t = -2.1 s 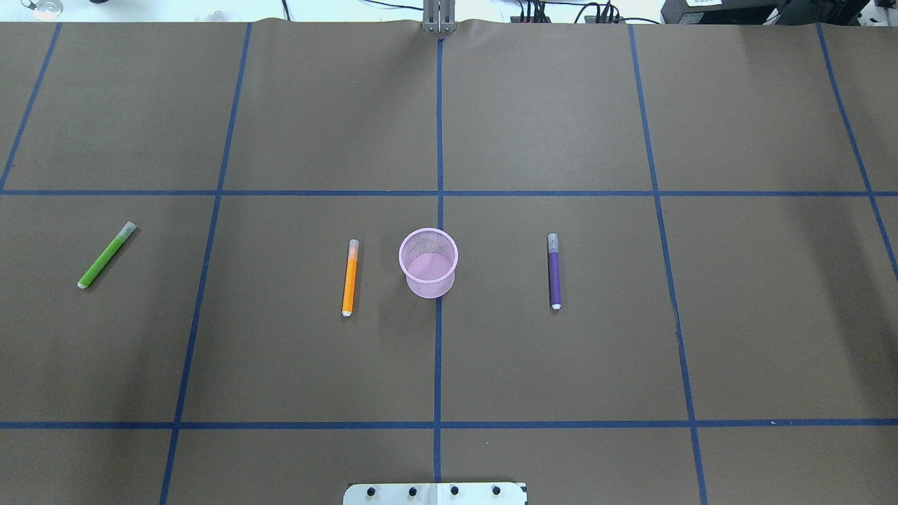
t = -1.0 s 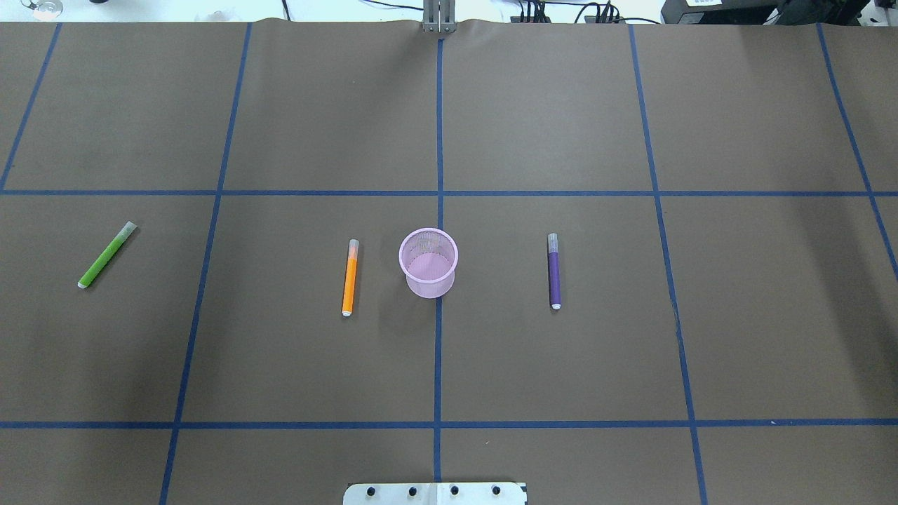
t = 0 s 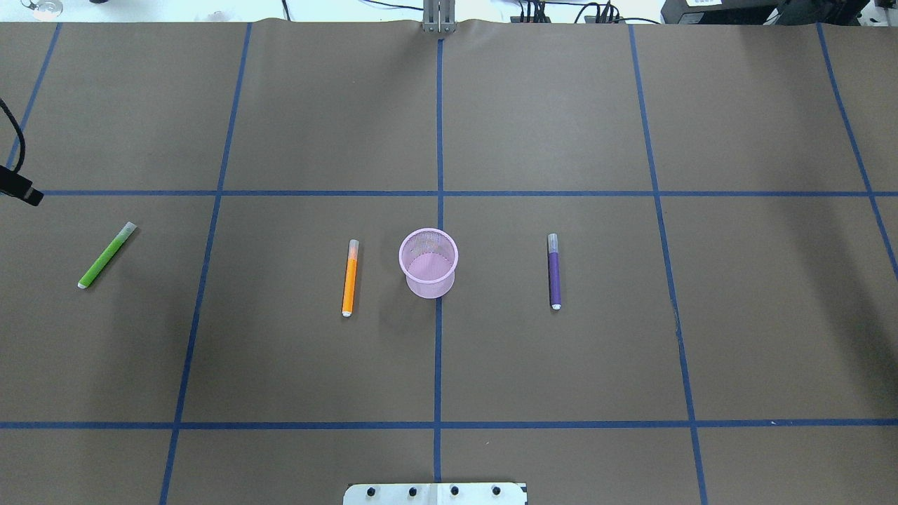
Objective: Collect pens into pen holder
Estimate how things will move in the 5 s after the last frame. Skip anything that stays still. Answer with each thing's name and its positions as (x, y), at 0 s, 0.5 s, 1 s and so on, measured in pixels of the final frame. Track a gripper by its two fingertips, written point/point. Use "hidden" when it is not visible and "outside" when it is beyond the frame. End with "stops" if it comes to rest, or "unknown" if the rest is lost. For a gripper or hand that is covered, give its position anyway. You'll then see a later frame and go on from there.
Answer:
green pen: (107, 255) (107, 255) (107, 255) (107, 255) (107, 255) (107, 255) (107, 255) (111, 252) (125, 200) (179, 104) (223, 75)
robot's left gripper: outside/(35, 200) (48, 198)/(92, 212) (82, 214)/(124, 229) (92, 224)/(134, 240) (99, 234)/(136, 248) (103, 239)/(132, 250) (107, 244)/(131, 252) (117, 246)/(125, 249) (132, 186)/(140, 189) (184, 85)/(194, 86) (230, 62)/(240, 64)

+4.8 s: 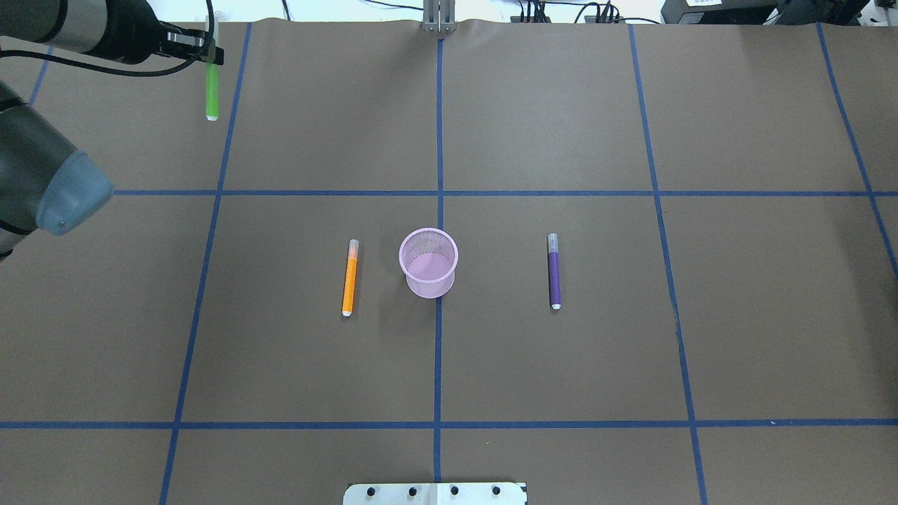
green pen: (212, 72) (246, 82) (251, 84) (251, 84) (254, 85) (277, 93) (300, 100) (332, 121) (380, 164) (428, 207) (437, 222)
robot's left gripper: (214, 57)/(224, 59) (248, 70)/(258, 72) (251, 72)/(261, 73) (252, 72)/(262, 74) (252, 72)/(262, 74) (252, 73)/(262, 74) (269, 58)/(279, 60) (354, 133)/(364, 136) (406, 192)/(416, 195) (431, 199)/(440, 203) (438, 213)/(448, 217)
robot's right gripper: outside outside outside outside outside outside outside outside outside (897, 142)/outside (882, 121)/(888, 119)

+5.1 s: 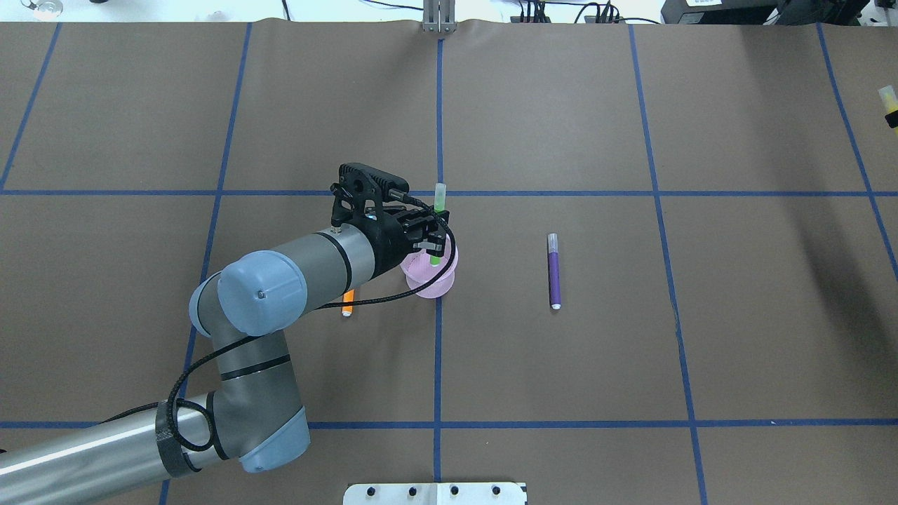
green pen: (438, 224) (429, 254) stops
yellow pen: (894, 121) (874, 85) (816, 61) (721, 84) (634, 106) (600, 120) (566, 134) (536, 147) stops
robot's left gripper: (436, 215)/(450, 221) (390, 219)/(438, 237) (315, 205)/(365, 211) (289, 223)/(341, 224) (319, 247)/(370, 245) (325, 260)/(372, 259) (333, 265)/(370, 265) (339, 267)/(364, 266) (340, 268)/(363, 268) stops
robot's right gripper: (879, 115)/(885, 113) (855, 70)/(862, 69) (798, 54)/(805, 51) (685, 73)/(693, 70) (617, 99)/(626, 97) (546, 129)/(555, 126) (525, 139)/(535, 135) stops

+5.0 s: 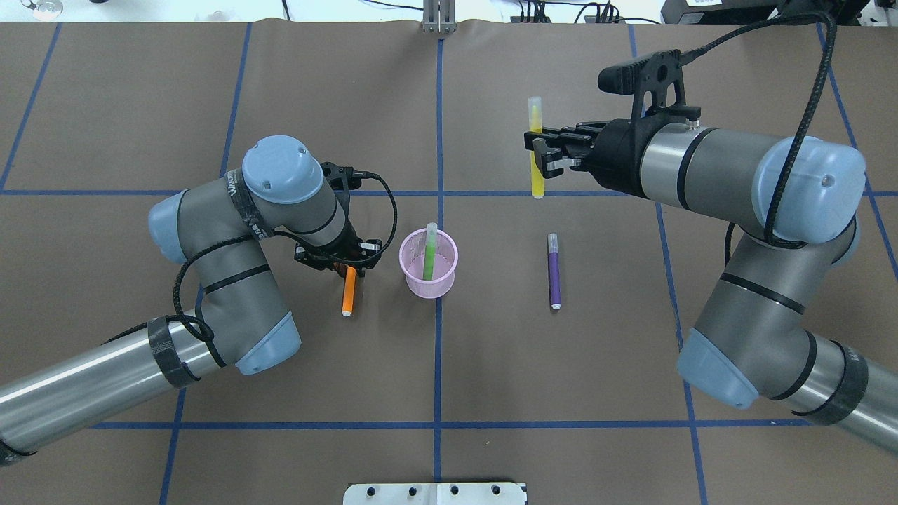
orange pen: (351, 278) (351, 278) (353, 275) (351, 249) (327, 174) (307, 144) (299, 132) (302, 115) (304, 97) (328, 106) (377, 150)
yellow pen: (536, 147) (536, 147) (536, 147) (529, 145) (494, 138) (439, 165) (415, 198) (419, 220) (423, 242) (425, 254) (425, 254)
robot's left gripper: (346, 272)/(364, 272) (345, 273)/(363, 273) (347, 272)/(359, 272) (353, 248)/(363, 248) (323, 164)/(333, 163) (305, 135)/(315, 134) (295, 130)/(306, 128) (293, 130)/(303, 129) (297, 115)/(308, 115) (319, 88)/(328, 90) (376, 139)/(385, 142)
robot's right gripper: (525, 140)/(534, 136) (525, 139)/(534, 135) (525, 139)/(534, 135) (522, 137)/(532, 134) (483, 126)/(493, 123) (420, 157)/(430, 154) (403, 194)/(413, 190) (402, 228)/(418, 222) (398, 224)/(454, 206) (506, 204)/(564, 202) (543, 222)/(598, 227)

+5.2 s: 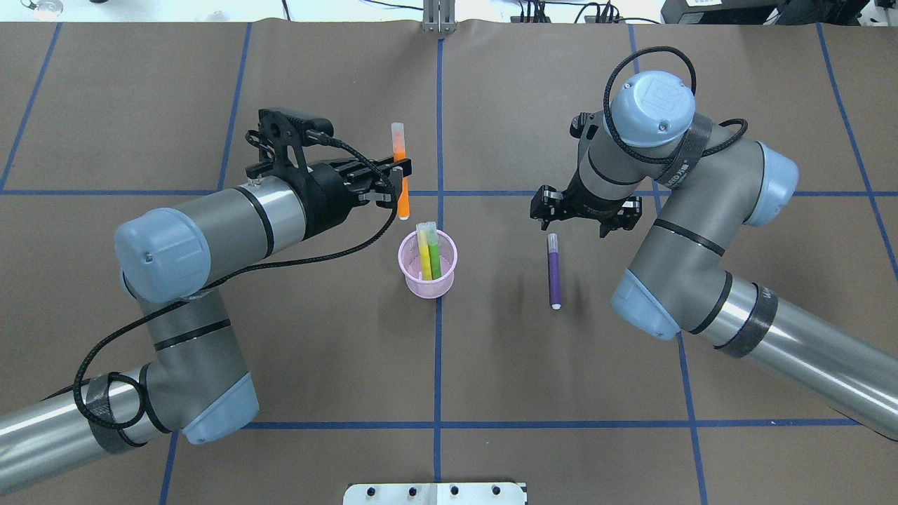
orange pen: (401, 171) (408, 185) (414, 198) (421, 211) (431, 236) (438, 253) stops
robot's left gripper: (400, 160)/(409, 163) (409, 171)/(418, 174) (410, 178)/(419, 181) (421, 203)/(430, 206) (431, 221)/(440, 224) (417, 214)/(455, 228) (413, 202)/(462, 219) (397, 175)/(446, 190) (384, 164)/(434, 179) (382, 164)/(432, 178) (344, 134)/(393, 145)
robot's right gripper: (543, 228)/(596, 234) (535, 238)/(585, 244) (530, 250)/(576, 255) (528, 252)/(575, 257) (528, 252)/(573, 257) (528, 254)/(571, 258) (530, 257)/(570, 261) (534, 261)/(569, 264) (537, 262)/(565, 265) (545, 264)/(554, 265) (536, 248)/(545, 249)

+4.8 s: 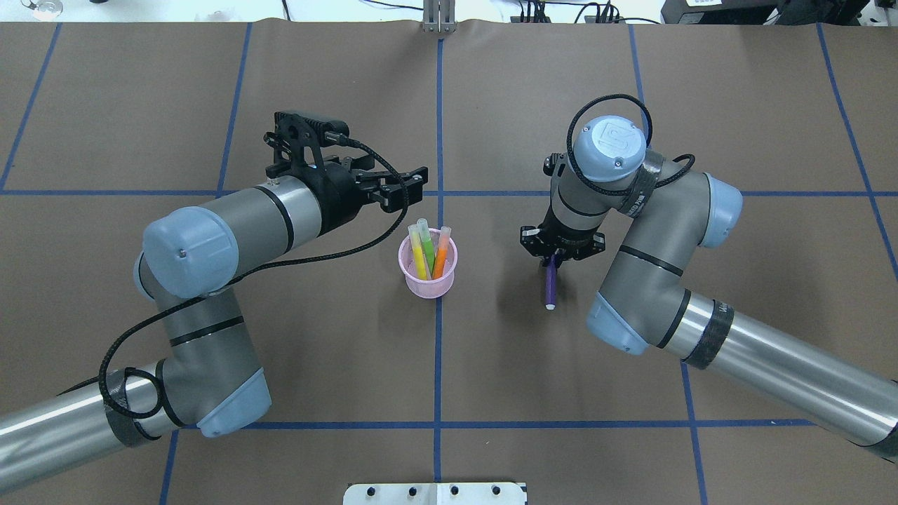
purple pen: (551, 271) (538, 245) (502, 231) (452, 223) (425, 224) (429, 236) (428, 246) (427, 256) stops
robot's left gripper: (365, 148)/(415, 162) (259, 101)/(308, 106) (148, 98)/(199, 110) (115, 108)/(167, 120) (108, 112)/(160, 124) (106, 115)/(159, 127) (104, 116)/(157, 128) (81, 104)/(136, 114) (45, 110)/(102, 120) outside/(20, 159) outside
robot's right gripper: (540, 259)/(549, 260) (516, 212)/(526, 212) (451, 158)/(461, 157) (412, 186)/(422, 181) (411, 216)/(421, 212) (412, 229)/(421, 225) (387, 233)/(426, 216) (434, 193)/(491, 176) (614, 137)/(671, 137) (762, 131)/(819, 134) outside

